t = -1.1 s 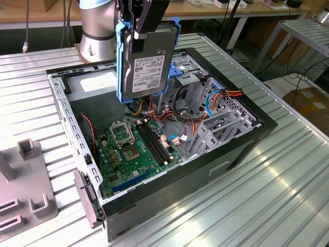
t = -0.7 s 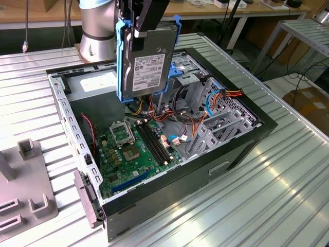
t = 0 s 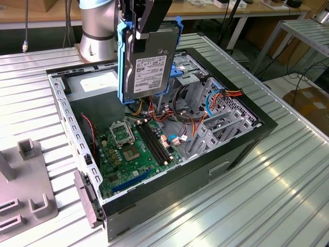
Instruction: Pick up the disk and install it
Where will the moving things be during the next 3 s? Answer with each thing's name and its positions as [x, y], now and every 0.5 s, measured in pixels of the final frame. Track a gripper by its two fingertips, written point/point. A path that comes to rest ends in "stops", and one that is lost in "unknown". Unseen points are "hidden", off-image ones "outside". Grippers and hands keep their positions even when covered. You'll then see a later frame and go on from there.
hard disk in blue caddy: [148, 62] [152, 66] [154, 69] [158, 69] [160, 69] [163, 69] [164, 69]
gripper: [134, 45]/[141, 53] [138, 49]/[146, 57] [141, 52]/[148, 60] [144, 52]/[152, 60] [149, 51]/[156, 59] [151, 51]/[159, 59] [151, 51]/[159, 59]

